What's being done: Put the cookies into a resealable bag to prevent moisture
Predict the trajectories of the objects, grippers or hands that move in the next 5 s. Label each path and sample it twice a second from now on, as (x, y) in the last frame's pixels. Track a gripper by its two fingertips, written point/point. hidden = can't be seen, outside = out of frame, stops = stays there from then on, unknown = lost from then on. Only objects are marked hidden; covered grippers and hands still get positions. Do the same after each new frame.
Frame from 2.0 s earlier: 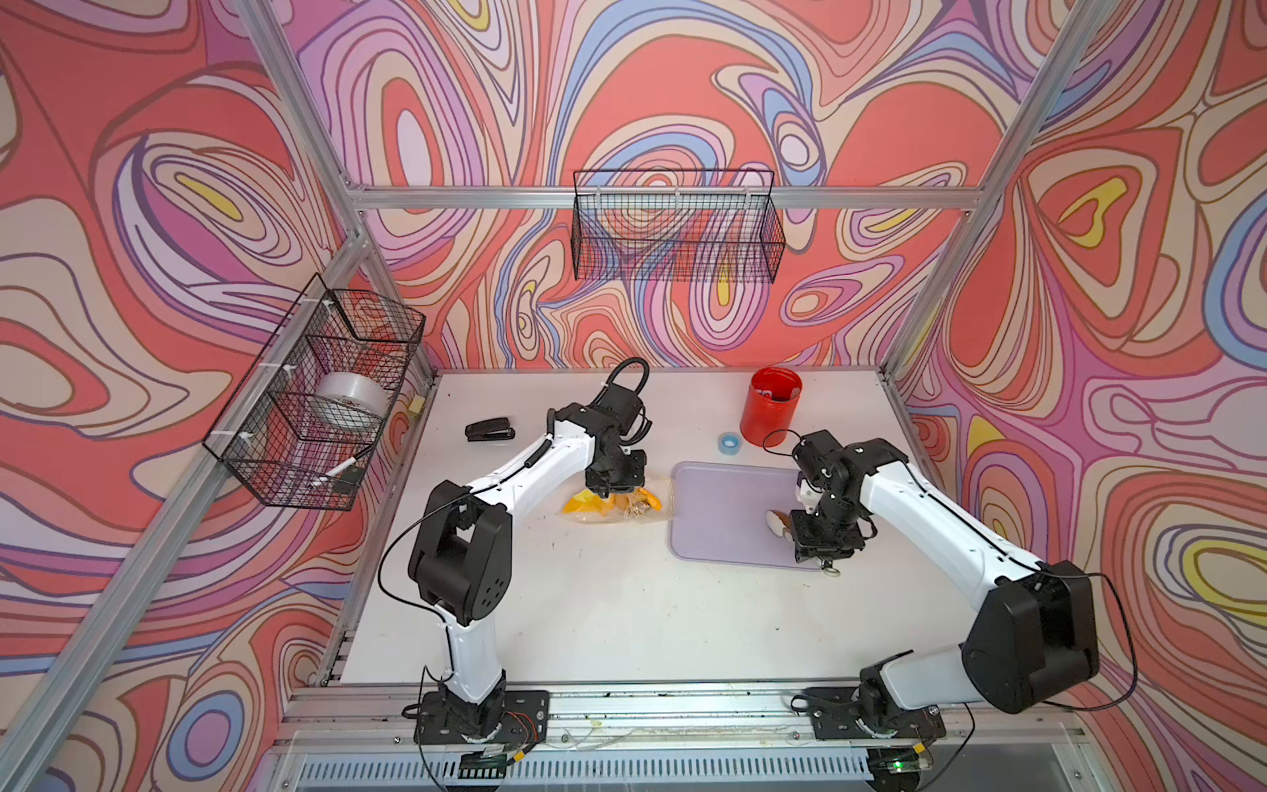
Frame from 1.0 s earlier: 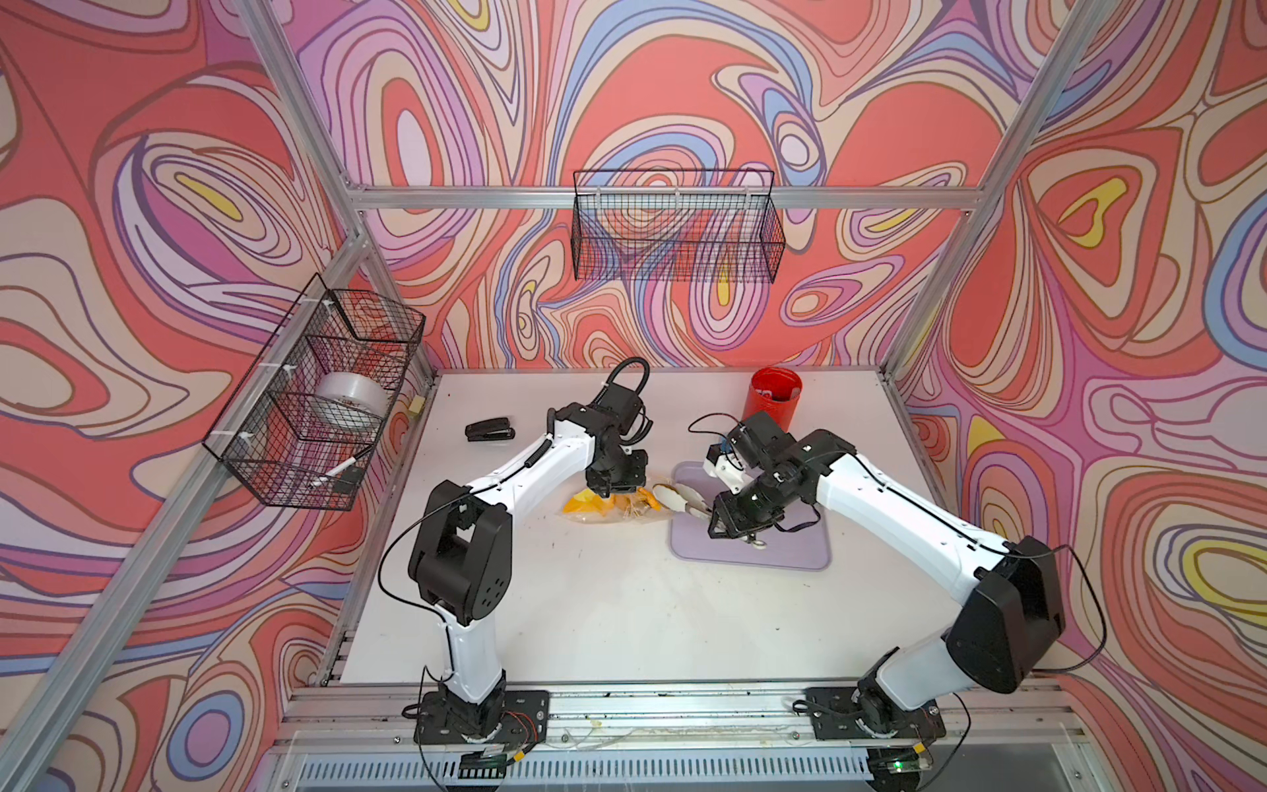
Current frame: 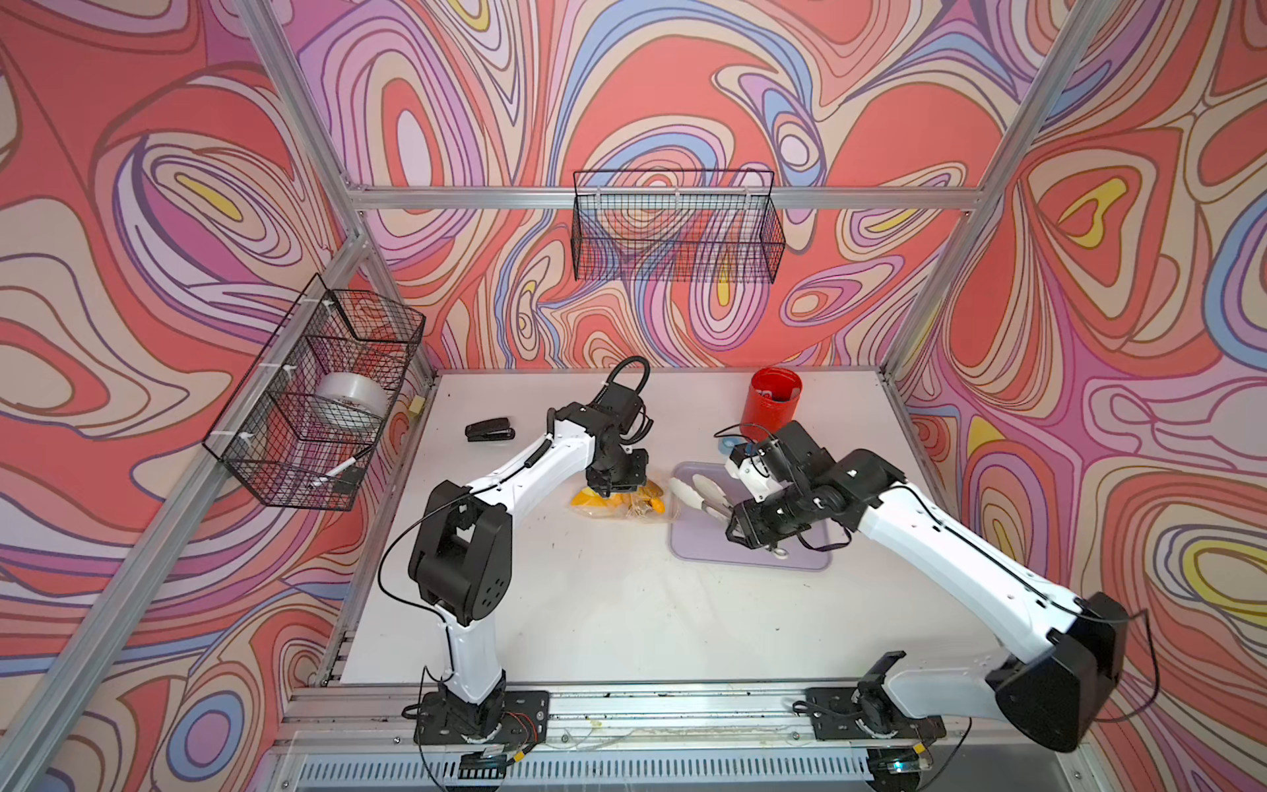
metal tongs with pale tips: (729, 515) (774, 546) (774, 576) stops
small brown cookie: (639, 505) (639, 505) (639, 505) (639, 505) (639, 505) (639, 505) hidden hidden hidden hidden (614, 531)
robot's left gripper: (635, 488)/(635, 488) (635, 489)/(635, 489) (634, 490)/(634, 490) (635, 489)/(635, 489) (636, 489)/(637, 489) (637, 490)/(637, 490) (626, 478)/(626, 478) (583, 490)/(621, 510) (614, 497)/(644, 536) (621, 493)/(621, 493) (615, 481)/(615, 482)
robot's right gripper: (728, 536)/(746, 530) (768, 565)/(788, 563) (765, 597)/(788, 598) (749, 588)/(802, 588) (696, 524)/(726, 525) (665, 498)/(677, 499) (657, 476)/(657, 476) (654, 470)/(654, 470) (654, 469)/(654, 469) (648, 449)/(670, 458) (699, 462)/(730, 435)

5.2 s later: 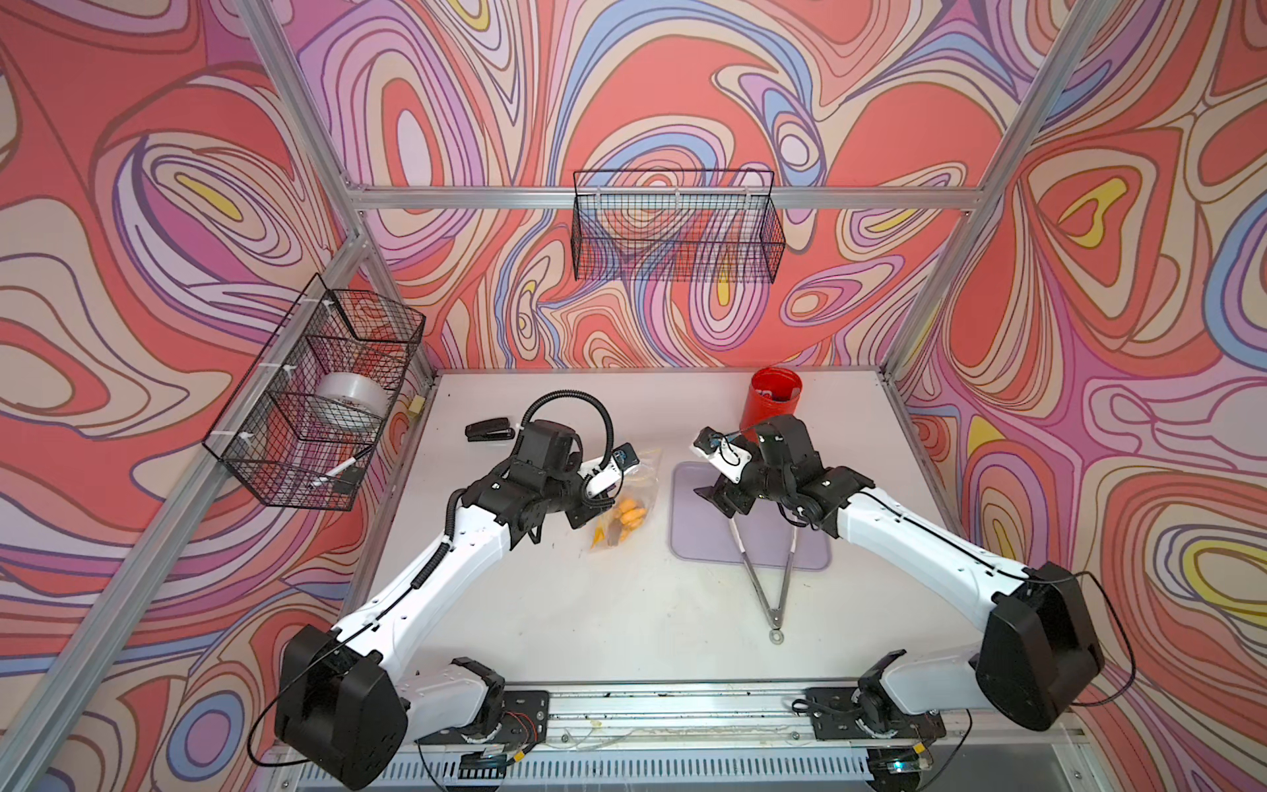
robot's left gripper: (613, 487)/(613, 487) (613, 498)/(613, 498) (611, 497)/(611, 497) (598, 493)/(609, 513) (603, 492)/(603, 492) stops
robot's right gripper: (696, 490)/(716, 455) (666, 491)/(670, 454) (660, 480)/(660, 480) (663, 476)/(663, 475) (668, 475)/(668, 475) (675, 487)/(678, 465) (671, 483)/(671, 482) (672, 485)/(672, 485) (667, 495)/(667, 495) (669, 499)/(672, 479) (655, 504)/(656, 485)

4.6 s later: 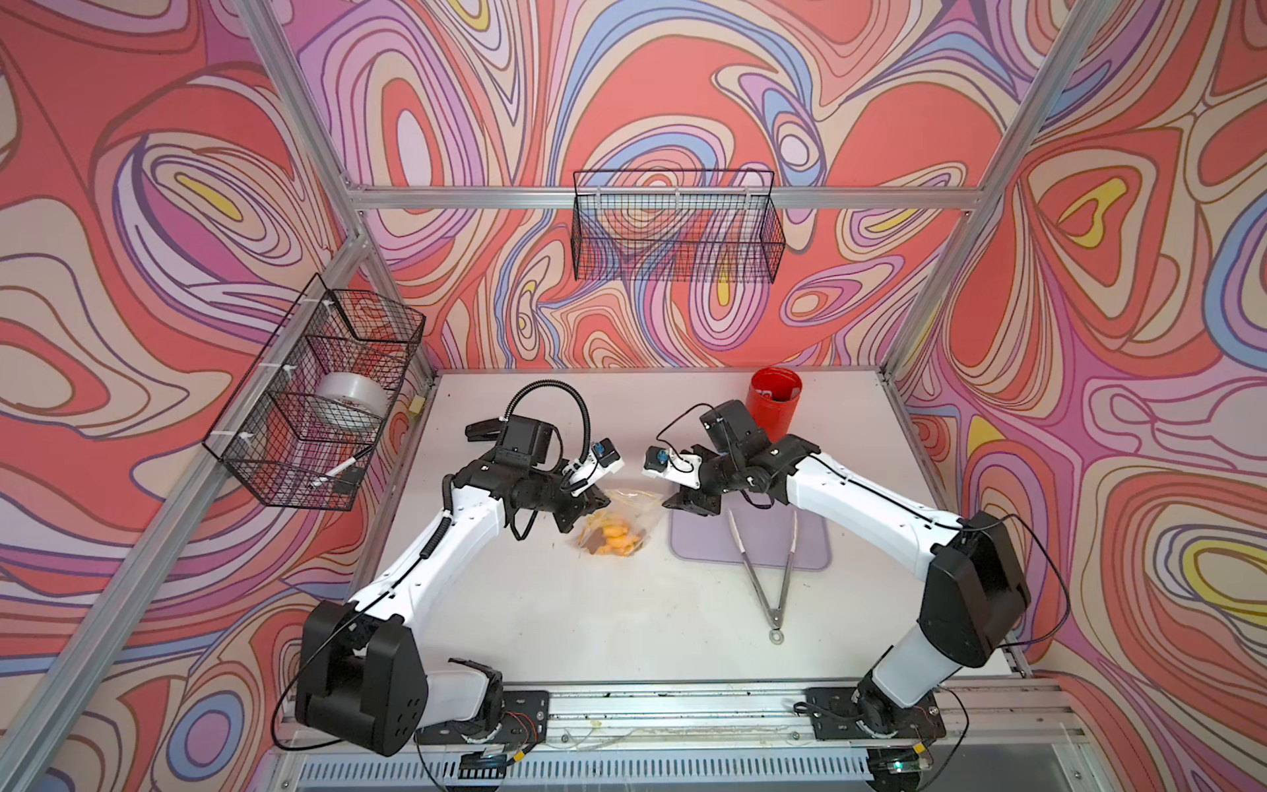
robot's right gripper: (665, 504)/(668, 478) (654, 497)/(655, 489) (655, 500)/(655, 497) (658, 493)/(659, 486) (666, 491)/(666, 491) (675, 484)/(675, 482) (646, 486)/(647, 480) (645, 485)/(645, 485) (636, 487)/(637, 480) (635, 487)/(637, 474) (622, 476)/(623, 475)

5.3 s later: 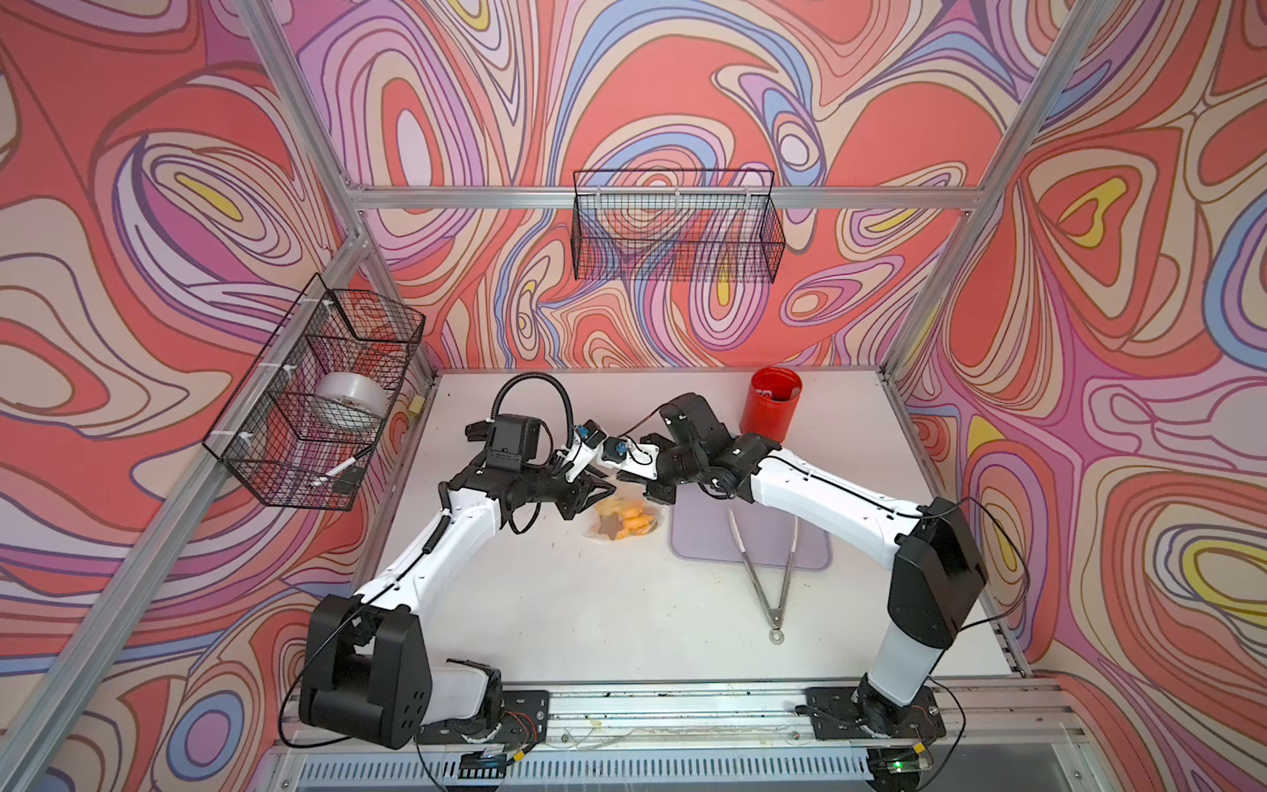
robot's right gripper: (619, 478)/(619, 477) (620, 484)/(621, 476) (622, 487)/(622, 486) (624, 485)/(624, 485) (618, 492)/(620, 478) (610, 494)/(611, 484) (611, 490)/(612, 484) (619, 484)/(619, 482) (628, 481)/(629, 475) (641, 475)/(641, 474) (650, 476)/(650, 475)

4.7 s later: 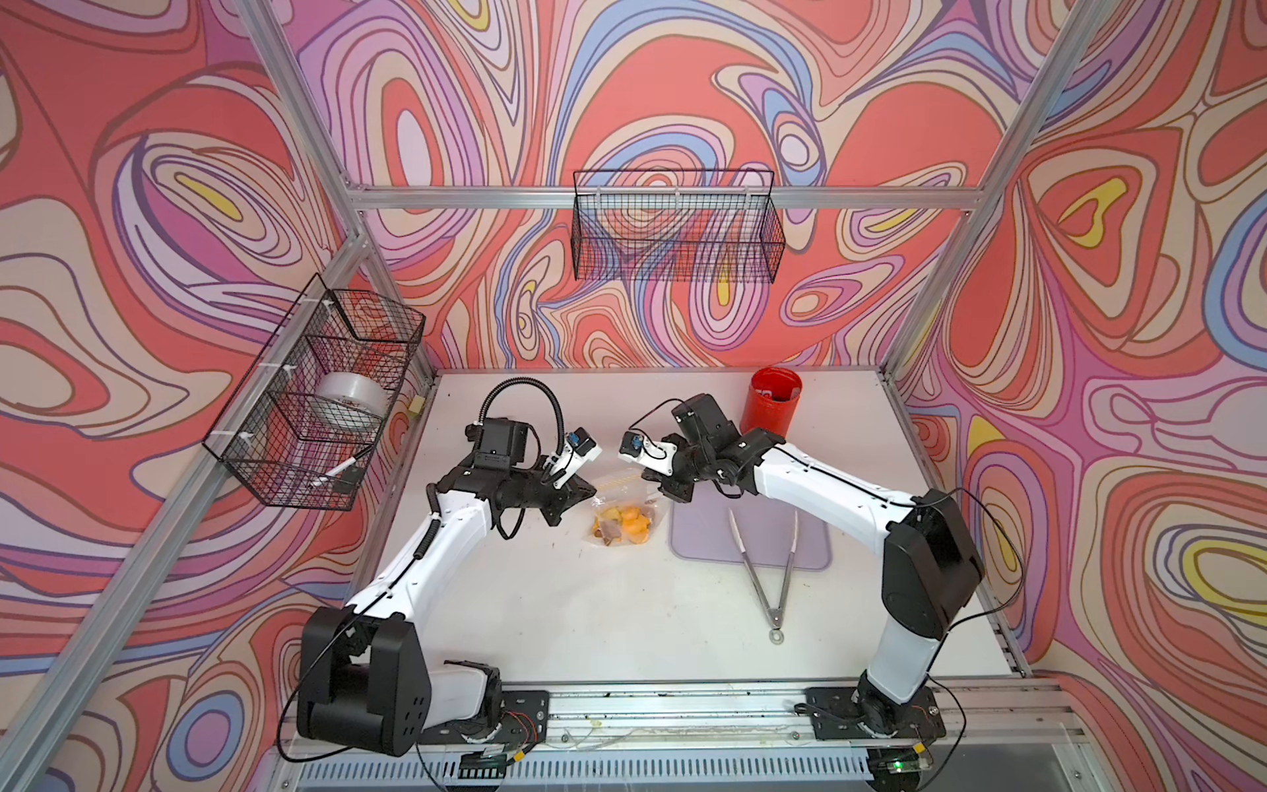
clear resealable bag with cookies: (624, 511) (625, 511) (626, 510) (626, 508) (626, 507) (621, 514) (595, 538) stops
small brown cookie: (610, 531) (610, 531) (610, 531) (610, 531) (610, 531) (604, 536) (572, 563) (576, 567) (597, 547) (593, 551) (583, 562)
robot's left gripper: (594, 492)/(594, 492) (593, 492)/(593, 492) (592, 491)/(592, 491) (592, 491)/(592, 491) (591, 491)/(591, 491) (589, 492)/(589, 492) (573, 518)/(573, 518) (574, 521)/(574, 521) (571, 519)/(571, 519) (562, 554)/(562, 554) (563, 518)/(563, 518)
robot's right gripper: (645, 476)/(645, 476) (650, 477)/(651, 473) (662, 477)/(662, 474) (670, 477)/(671, 473) (677, 476)/(679, 470) (678, 470)/(678, 470) (670, 510)/(684, 460) (647, 518)/(651, 468) (645, 505)/(645, 505) (648, 570)/(648, 570) (629, 515)/(629, 515)

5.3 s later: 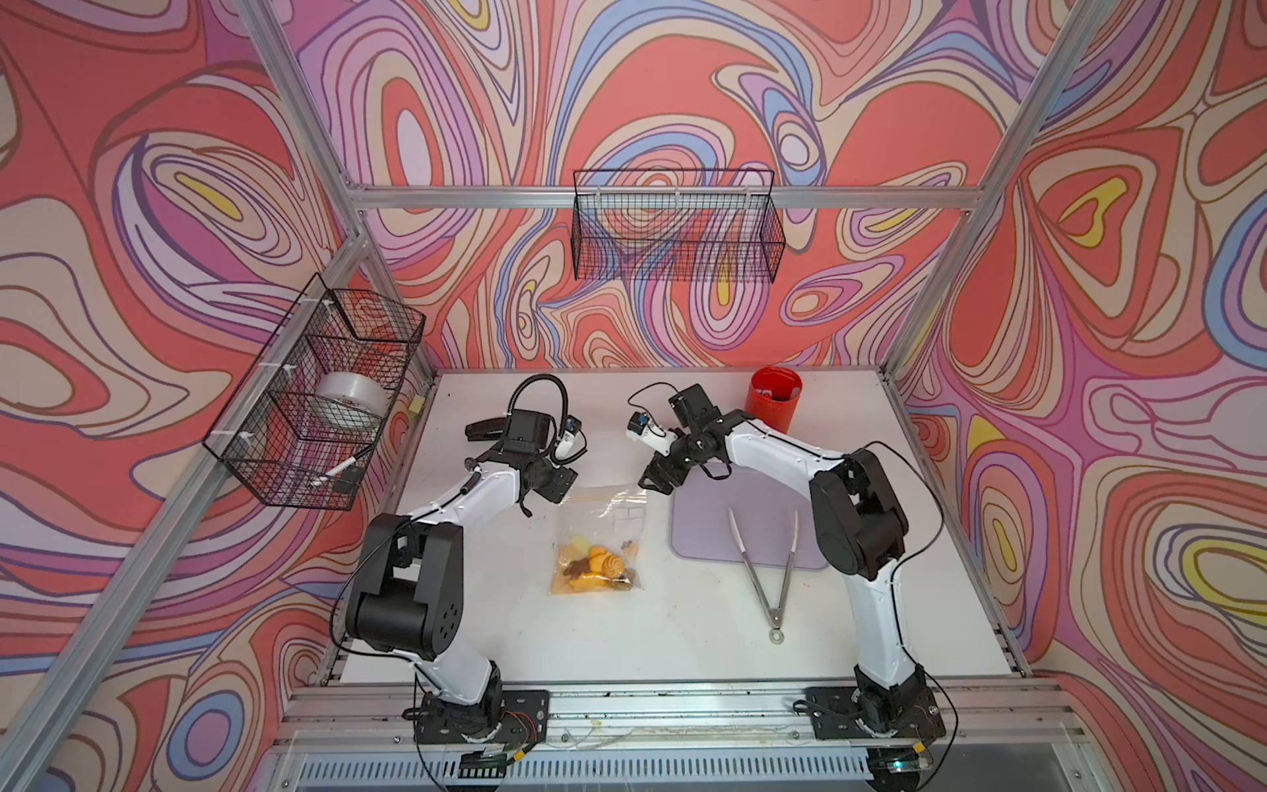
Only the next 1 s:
robot's left gripper: (543, 465)/(569, 482) (478, 466)/(529, 470) (486, 484)/(533, 485)
robot's right gripper: (641, 485)/(656, 457) (810, 430)/(862, 431) (807, 466)/(854, 472)

